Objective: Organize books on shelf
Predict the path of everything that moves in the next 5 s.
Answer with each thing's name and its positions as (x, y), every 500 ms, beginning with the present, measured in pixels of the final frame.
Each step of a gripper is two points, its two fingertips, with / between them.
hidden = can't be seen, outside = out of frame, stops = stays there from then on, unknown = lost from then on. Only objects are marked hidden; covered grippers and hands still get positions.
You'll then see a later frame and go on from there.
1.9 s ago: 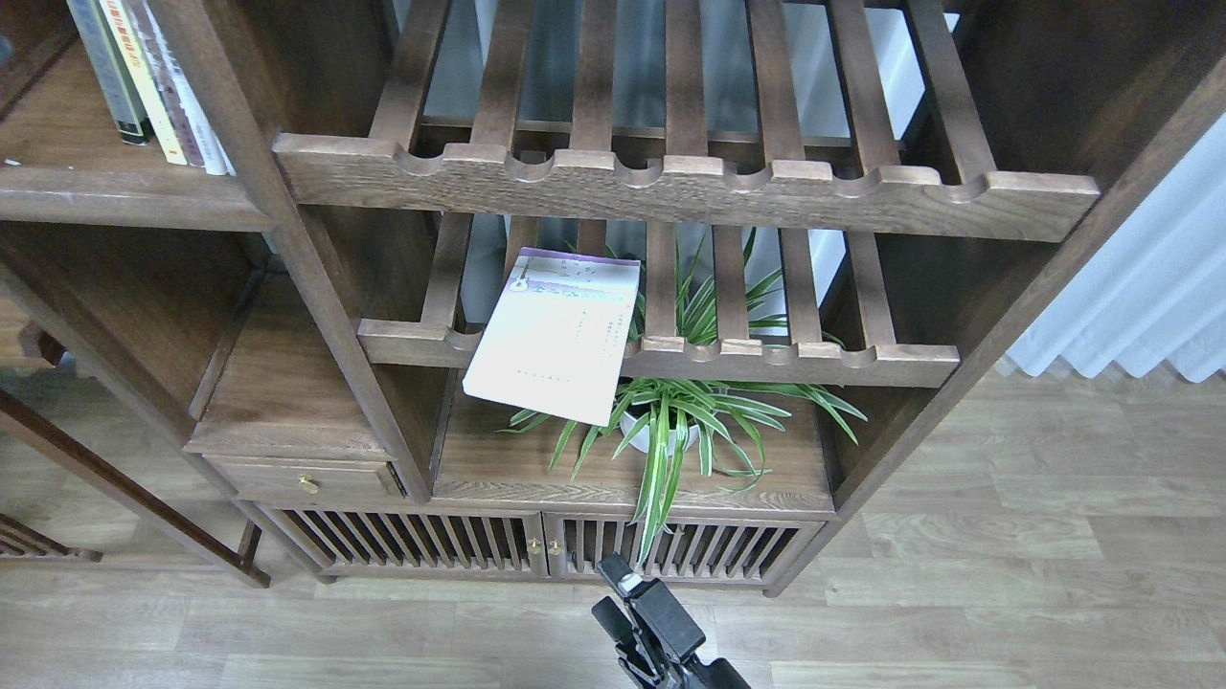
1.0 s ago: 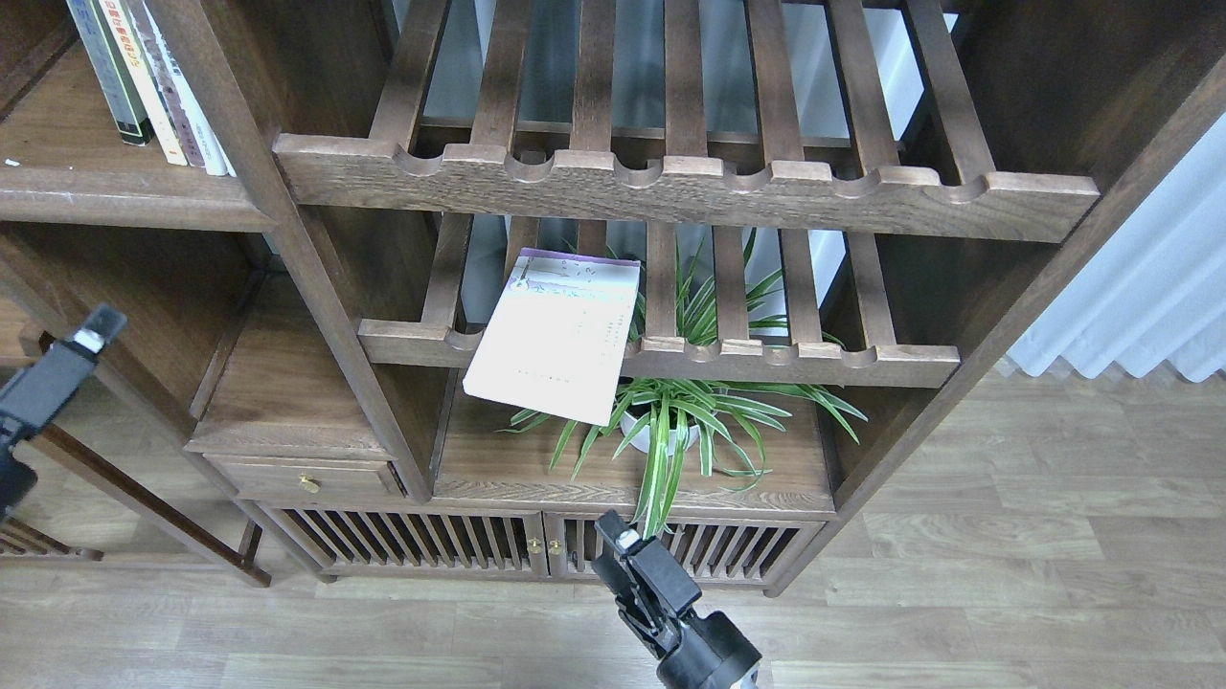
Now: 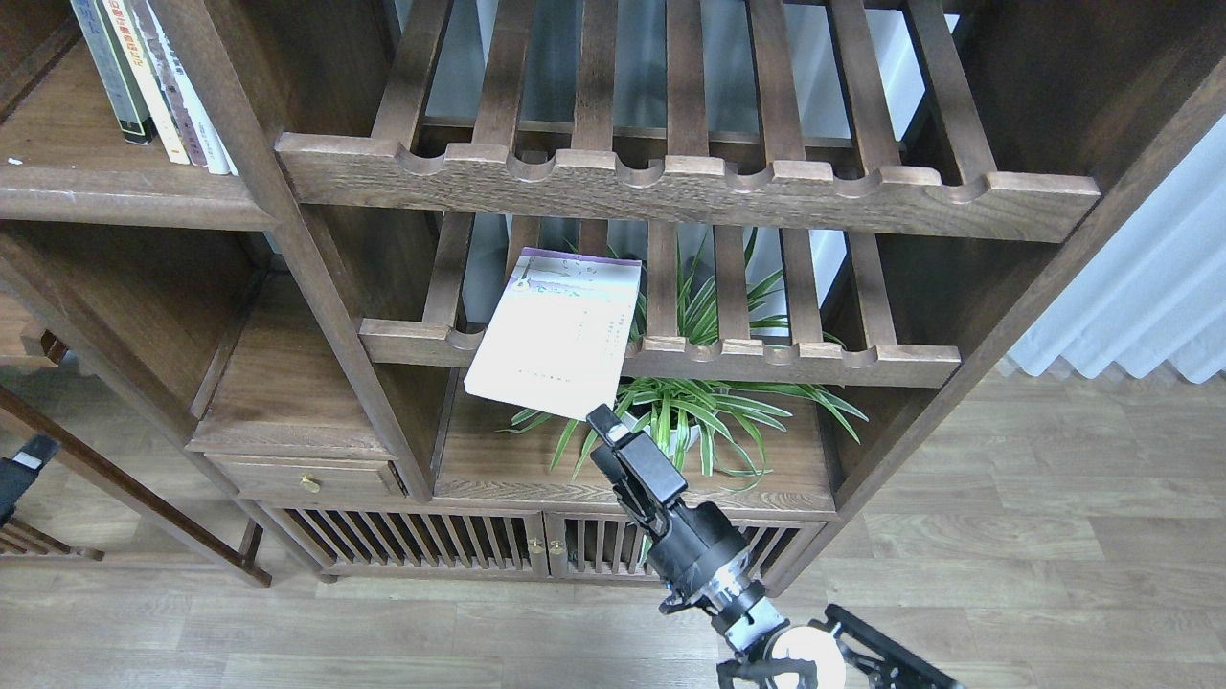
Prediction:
white paperback book: (554, 335) (554, 335) (554, 335) (547, 334) (531, 371) (516, 465) (489, 510) (479, 551) (488, 557) (488, 549) (477, 552)
robot's left gripper: outside/(93, 479) outside/(85, 481) outside/(77, 474) outside/(68, 468) (43, 426)/(135, 476) (233, 462)/(300, 516) (344, 474)/(402, 535) (438, 490)/(488, 546) (496, 536)/(503, 543) (477, 521)/(483, 528) (466, 532)/(472, 540)
robot's right gripper: (634, 398)/(567, 451) (636, 365)/(574, 415) (629, 360)/(594, 388) (606, 356)/(602, 359) (592, 402)/(587, 406) (580, 496)/(576, 500) (547, 537)/(543, 542) (535, 565)/(531, 571) (533, 571)/(528, 578) (555, 556)/(548, 566) (598, 519)/(540, 593)

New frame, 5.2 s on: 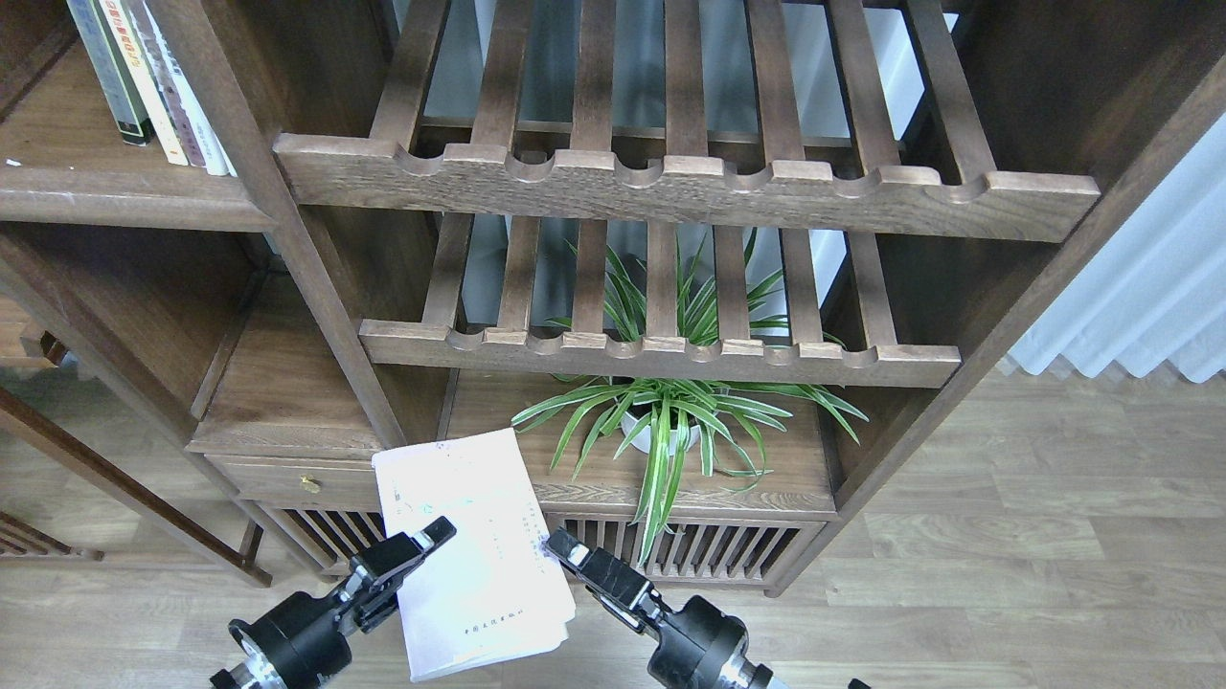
white paperback book: (473, 553) (376, 480) (187, 342) (27, 229) hidden hidden hidden hidden hidden (73, 2) (41, 25)
robot's left gripper: (463, 526)/(470, 534) (319, 440)/(327, 448) (97, 288)/(110, 298) outside outside outside outside outside outside outside outside
robot's right gripper: (592, 512)/(535, 588) (597, 520)/(540, 595) (603, 530)/(546, 604) (604, 532)/(548, 606) stops

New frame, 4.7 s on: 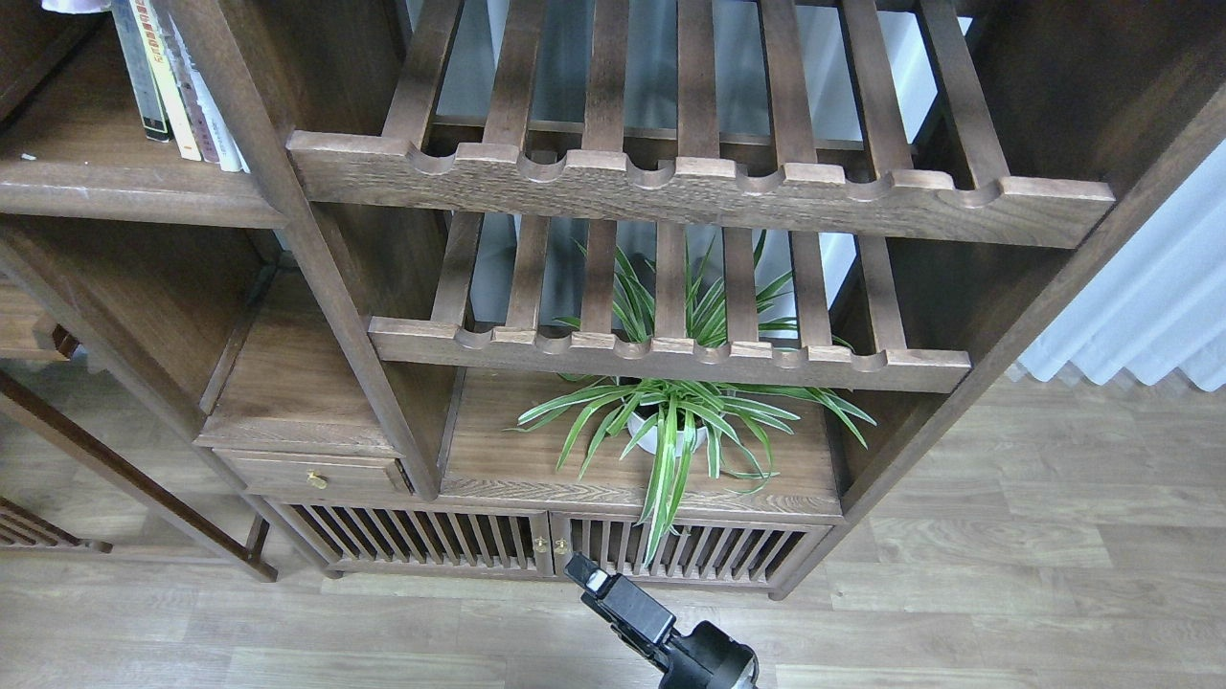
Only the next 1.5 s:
white paperback book: (73, 2) (12, 46) (25, 54) (29, 54)
green book with dark spine: (142, 63) (73, 52) stops
robot's left gripper: outside outside outside outside/(56, 50)
robot's right gripper: (607, 540)/(551, 613) (606, 542)/(550, 615) (606, 539)/(550, 612) (623, 512)/(564, 580)

